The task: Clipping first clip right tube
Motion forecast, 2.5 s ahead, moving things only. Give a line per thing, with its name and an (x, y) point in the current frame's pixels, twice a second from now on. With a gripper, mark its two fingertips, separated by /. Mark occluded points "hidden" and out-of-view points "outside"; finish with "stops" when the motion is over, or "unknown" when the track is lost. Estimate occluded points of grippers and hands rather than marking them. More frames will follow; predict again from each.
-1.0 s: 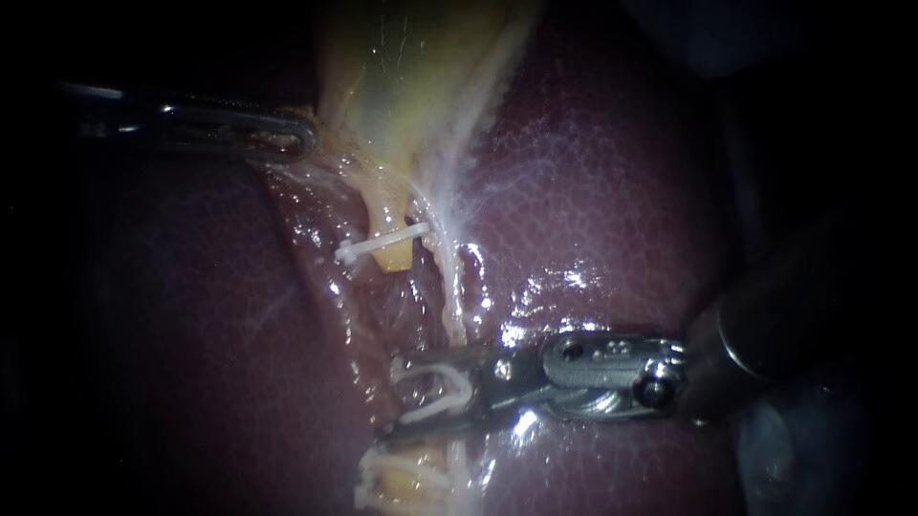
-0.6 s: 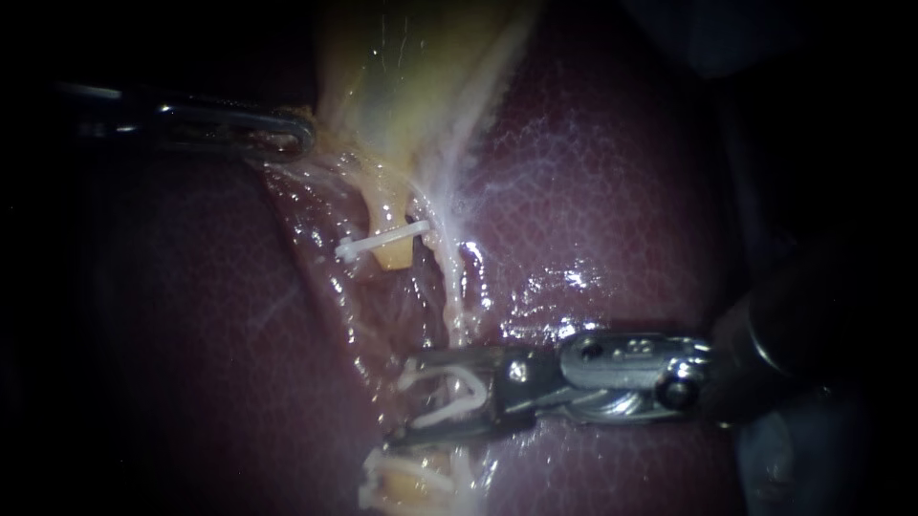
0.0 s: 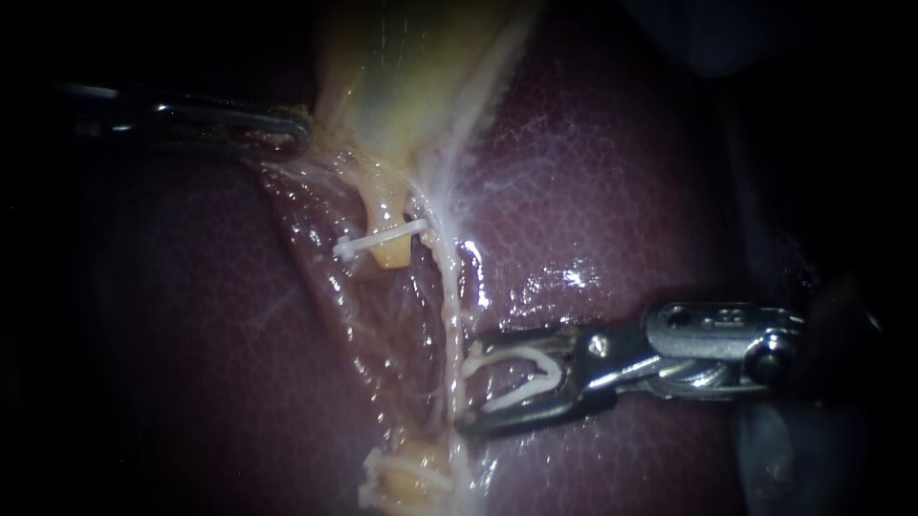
white plastic clip: (515, 377) (514, 361) (465, 378) (446, 413) (439, 418) (435, 417)
right gripper: (466, 350)/(458, 426) (470, 331)/(465, 406) (422, 358)/(419, 424) (398, 395)/(394, 466) (389, 406)/(389, 466) (383, 420)/(377, 443)

